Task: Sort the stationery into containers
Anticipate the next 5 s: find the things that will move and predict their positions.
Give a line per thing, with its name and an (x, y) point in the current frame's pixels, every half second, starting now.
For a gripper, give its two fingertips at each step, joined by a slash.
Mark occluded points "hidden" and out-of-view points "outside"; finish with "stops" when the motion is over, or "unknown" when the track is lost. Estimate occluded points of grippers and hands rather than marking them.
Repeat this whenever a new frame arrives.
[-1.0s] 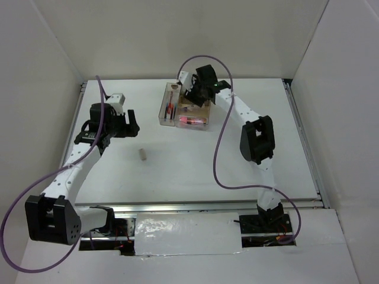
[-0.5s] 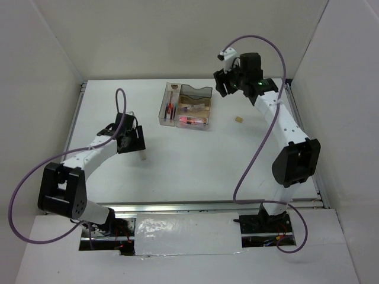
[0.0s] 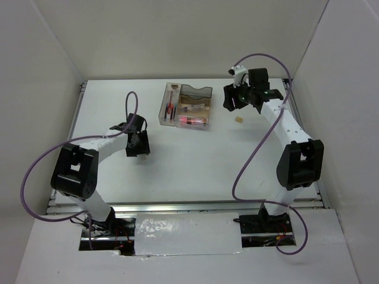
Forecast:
grey-white eraser: (143, 154) (143, 154) hidden (188, 82) (189, 82) hidden hidden hidden hidden hidden hidden
robot's left gripper: (136, 155)/(147, 153) (141, 153)/(145, 152) (164, 85)/(168, 86) (187, 86)/(190, 87) (188, 79)/(191, 80) (185, 85)/(190, 86) (181, 81)/(192, 84) (145, 64)/(161, 70) (153, 95)/(166, 99) (154, 95)/(166, 98) (151, 100)/(164, 103)
robot's right gripper: (224, 105)/(233, 100) (225, 106)/(234, 101) (231, 112)/(240, 107) (233, 110)/(242, 107) (232, 108)/(241, 105) (232, 109)/(241, 106) (234, 103)/(243, 101) (231, 114)/(242, 108) (235, 120)/(242, 115) (238, 122)/(241, 119) (224, 108)/(226, 106)

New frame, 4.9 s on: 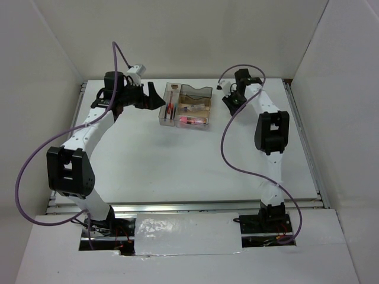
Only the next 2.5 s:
robot's left gripper: (152, 100)/(165, 102) (144, 100)/(158, 99) (138, 109)/(151, 105) (137, 108)/(151, 104) (136, 108)/(151, 104) (111, 108)/(128, 104)
robot's right gripper: (232, 115)/(234, 113) (194, 75)/(196, 72) (197, 87)/(199, 84) (197, 89)/(200, 87) (194, 97)/(205, 87) (229, 79)/(248, 71)

